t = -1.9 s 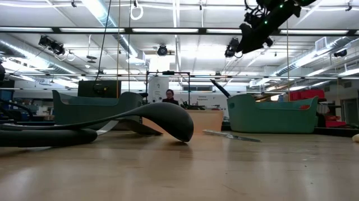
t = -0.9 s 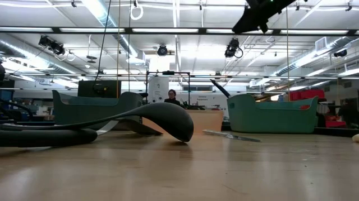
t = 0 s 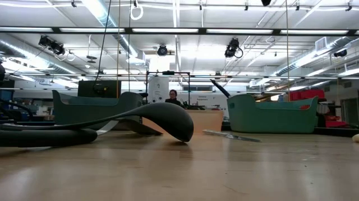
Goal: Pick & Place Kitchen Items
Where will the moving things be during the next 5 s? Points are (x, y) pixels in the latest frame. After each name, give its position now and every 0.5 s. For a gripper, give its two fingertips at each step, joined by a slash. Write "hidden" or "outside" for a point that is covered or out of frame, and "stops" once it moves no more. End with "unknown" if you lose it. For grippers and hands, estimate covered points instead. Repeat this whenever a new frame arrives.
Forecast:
robot's right gripper: outside outside outside (321, 2)/(321, 2) (349, 31)/(348, 31) outside outside outside/(335, 77) outside/(328, 97) outside/(337, 115) outside/(341, 128)

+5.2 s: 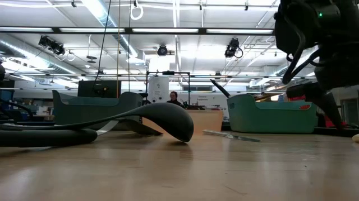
knife with cream handle: (357, 138) (357, 138) (357, 138) (356, 140) (356, 145) (356, 147) (354, 144) (346, 122) (325, 103) (287, 76) (270, 52)
robot's right gripper: outside/(343, 131) outside/(352, 138) outside/(354, 142) outside outside outside outside outside (358, 117)/(342, 118) (313, 92)/(301, 94) (306, 83)/(296, 86)

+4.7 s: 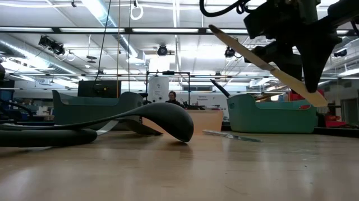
knife with cream handle: (273, 69) (268, 41) (273, 18) (273, 8) (264, 8) (254, 12) (250, 16) (246, 15) (240, 8) (231, 16) (226, 26)
robot's right gripper: (309, 92)/(298, 94) (302, 67)/(292, 71) (283, 27)/(276, 32) (275, 8)/(270, 13) (270, 2)/(266, 8) (255, 15)/(253, 19) (252, 23)/(251, 25) (247, 21)/(246, 24) (239, 9)/(239, 11) (232, 21)/(233, 23) (228, 34)/(229, 36)

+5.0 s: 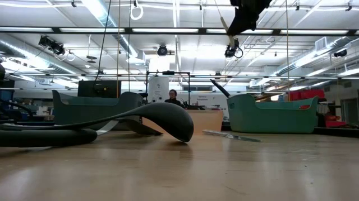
knife with cream handle: (226, 26) (220, 39) (214, 53) (208, 66) (200, 76) (197, 85) (196, 92) (194, 99) (194, 103) (194, 103) hidden
robot's right gripper: (228, 34)/(229, 36) (224, 46)/(225, 48) (219, 60)/(220, 61) (215, 75)/(216, 76) (207, 85)/(209, 86) (206, 95)/(208, 95) (203, 99)/(205, 100) (204, 111)/(205, 112) stops

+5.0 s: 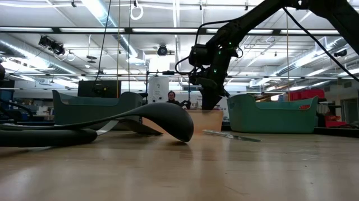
robot's right gripper: (203, 112)/(206, 113) (201, 111)/(205, 112) (202, 92)/(205, 93) (205, 74)/(207, 75) (202, 62)/(203, 63) (204, 31)/(204, 31) outside outside outside outside outside

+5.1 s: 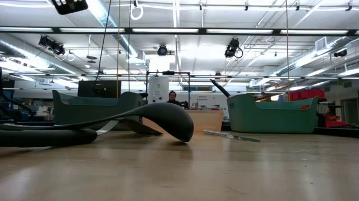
robot's left gripper: outside outside (7, 2)/(7, 1) outside outside outside outside outside outside outside outside

